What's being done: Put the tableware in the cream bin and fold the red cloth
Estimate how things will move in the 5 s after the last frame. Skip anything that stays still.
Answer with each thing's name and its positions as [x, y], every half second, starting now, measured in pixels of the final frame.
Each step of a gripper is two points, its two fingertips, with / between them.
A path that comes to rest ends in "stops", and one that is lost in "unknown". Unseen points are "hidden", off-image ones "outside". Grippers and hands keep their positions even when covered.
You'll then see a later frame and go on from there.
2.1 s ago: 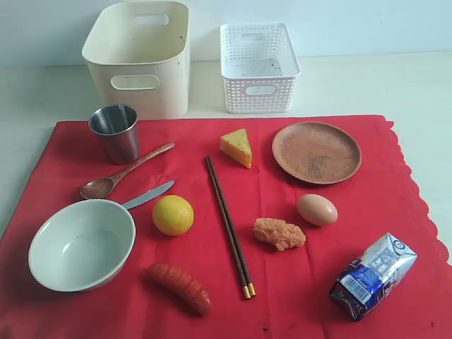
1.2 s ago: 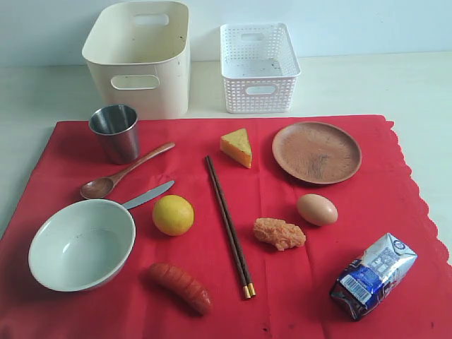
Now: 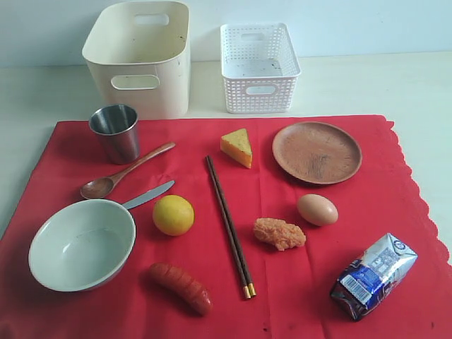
brown egg: [317, 210] [317, 210] [317, 210] hidden hidden hidden hidden hidden hidden [251, 68] [263, 79]
robot's right gripper: outside [398, 151]/[399, 151] [318, 207]/[354, 198] [303, 214]/[335, 204] [303, 214]/[334, 203] [271, 145]/[301, 137] [241, 43]/[268, 38] [239, 69]/[265, 63] [234, 58]/[268, 51] [257, 19]/[274, 15] [318, 71]/[318, 71]

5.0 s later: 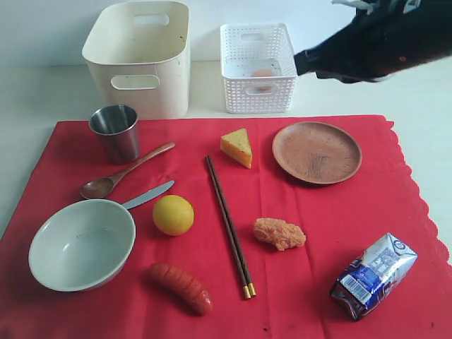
brown egg: [263, 79] [258, 85] [268, 85] [268, 85] [263, 82] [256, 77] [249, 72] [242, 69] [245, 70] [251, 72] hidden
fried chicken piece: [279, 234] [279, 234] [279, 234] [279, 234] [279, 234] [279, 234] [267, 179] [253, 101] [267, 58] [256, 47] [254, 57]
robot's right gripper: [318, 71]/[318, 71] [344, 146]/[344, 146] [306, 173]/[306, 173] [262, 232]/[296, 207] [266, 250]/[293, 223] [268, 248]/[291, 224] [256, 195]/[282, 172] [247, 115]/[276, 96] [256, 73]/[284, 60] [247, 60]/[272, 51] [243, 69]/[268, 62]

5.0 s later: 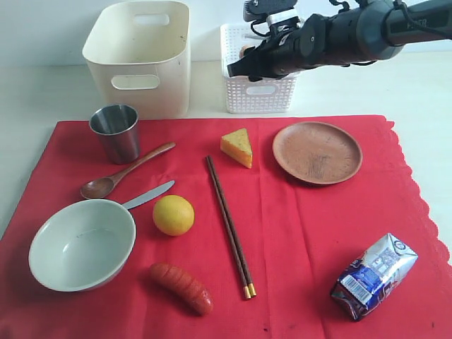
fried chicken piece: [254, 57] hidden [249, 88] [249, 88] hidden hidden hidden hidden [249, 88] stops
yellow cheese wedge: [237, 147] [237, 147] [237, 147] [237, 147] [237, 147] [237, 147] [237, 147] [232, 126] [226, 64] [255, 34] [257, 52]
robot's right gripper: [243, 69]/[268, 62] [237, 66]/[273, 57] [250, 17]/[282, 9] [243, 73]/[244, 73] [213, 135]/[235, 125] [216, 156]/[247, 133] [225, 154]/[244, 139] [221, 131]/[242, 118] [217, 56]/[241, 46] [246, 31]/[271, 28] [249, 46]/[273, 46]

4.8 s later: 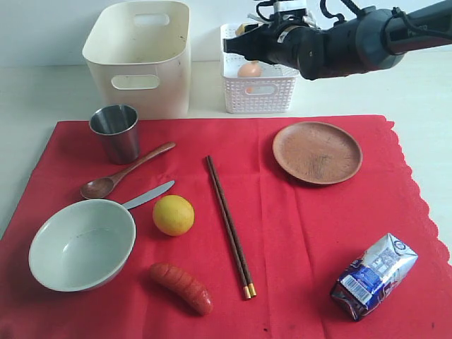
yellow cheese wedge: [251, 40] [266, 69] [272, 81] [272, 81] hidden hidden hidden hidden [272, 81] hidden hidden
yellow lemon: [173, 215] [173, 215] [173, 215] [173, 215] [173, 215] [173, 215] [173, 215] [170, 219] [165, 217] [178, 184] [222, 96]
robot's right gripper: [241, 39]/[265, 37] [242, 48]/[278, 49] [236, 18]/[276, 19] [229, 42]/[264, 38] [197, 103]/[200, 102] [174, 159]/[177, 157] [158, 197]/[190, 172] [152, 230]/[183, 200] [159, 248]/[182, 220] [169, 210]/[192, 182] [212, 96]/[239, 80]

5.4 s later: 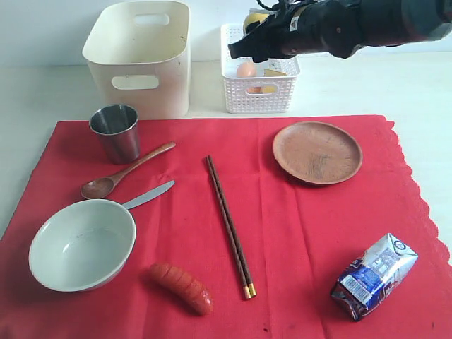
yellow lemon: [258, 25] [259, 47] [260, 68] [261, 89] [261, 89] [261, 89] [261, 89] [261, 89] [261, 89] hidden [261, 89]
red sausage: [182, 287] [182, 287] [182, 287] [182, 287] [182, 287] [182, 287] [182, 287] [181, 283] [186, 234] [212, 128] [251, 32]
robot's right gripper: [244, 45]/[271, 37] [243, 66]/[268, 59] [238, 69]/[274, 58] [262, 42]/[305, 27] [263, 97]/[265, 95] [179, 259]/[190, 243] [166, 300]/[188, 266] [169, 302]/[185, 277] [155, 263]/[171, 237] [207, 131]/[226, 118] [238, 36]/[257, 29]

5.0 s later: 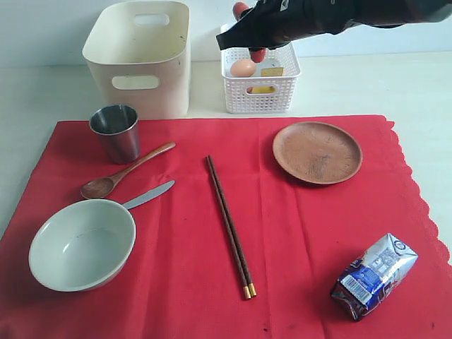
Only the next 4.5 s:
red sausage: [251, 32] [254, 43] [254, 71] [254, 82] stops
robot's right gripper: [238, 36]/[257, 29] [243, 44]/[260, 40] [236, 51]/[266, 44] [237, 45]/[275, 37] [254, 29]/[298, 19] [292, 46]/[337, 26] [360, 186]/[374, 136] [400, 301]/[379, 232] [395, 309]/[371, 248] [393, 299]/[378, 260]

